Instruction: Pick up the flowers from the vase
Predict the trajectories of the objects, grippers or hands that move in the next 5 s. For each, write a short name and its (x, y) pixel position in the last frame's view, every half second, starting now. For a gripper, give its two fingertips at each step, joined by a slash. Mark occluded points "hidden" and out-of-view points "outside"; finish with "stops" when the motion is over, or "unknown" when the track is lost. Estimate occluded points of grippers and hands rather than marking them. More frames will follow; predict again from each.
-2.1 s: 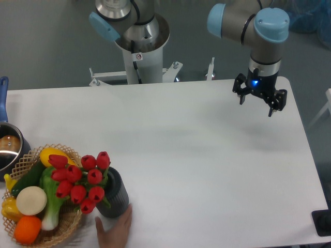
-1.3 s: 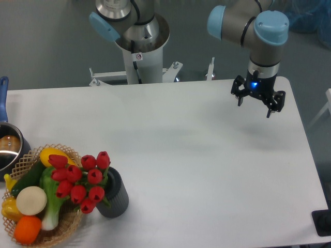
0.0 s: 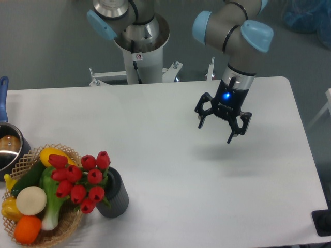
red tulip bouquet: (84, 183) (84, 183) (84, 183) (84, 183) (84, 183) (84, 183) (84, 183) (84, 183) (84, 181) (84, 177) (83, 173)
gripper: (225, 142)/(199, 128) (221, 145)/(194, 131) (208, 144)/(180, 130) (179, 156)/(152, 137) (144, 165)/(120, 142) (124, 172)/(103, 146) (115, 179)/(95, 152) (111, 190)/(91, 162) (95, 178)/(95, 178) (96, 177)/(96, 177) (96, 173)/(96, 173)

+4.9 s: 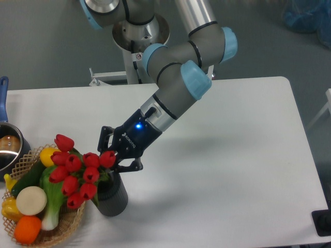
red tulip bouquet: (83, 174) (86, 165) (88, 158) (86, 149) (88, 143) (115, 145) (159, 153) (205, 148) (239, 141) (255, 138) (249, 140)
gripper: (96, 173)/(96, 173) (99, 165)/(99, 165) (100, 162)/(100, 162) (97, 154)/(97, 154) (97, 150)/(97, 150) (128, 151)/(128, 151) (173, 155)/(173, 155) (220, 148)/(220, 148) (250, 139)/(250, 139) (270, 133)/(270, 133) (261, 133)/(261, 133)

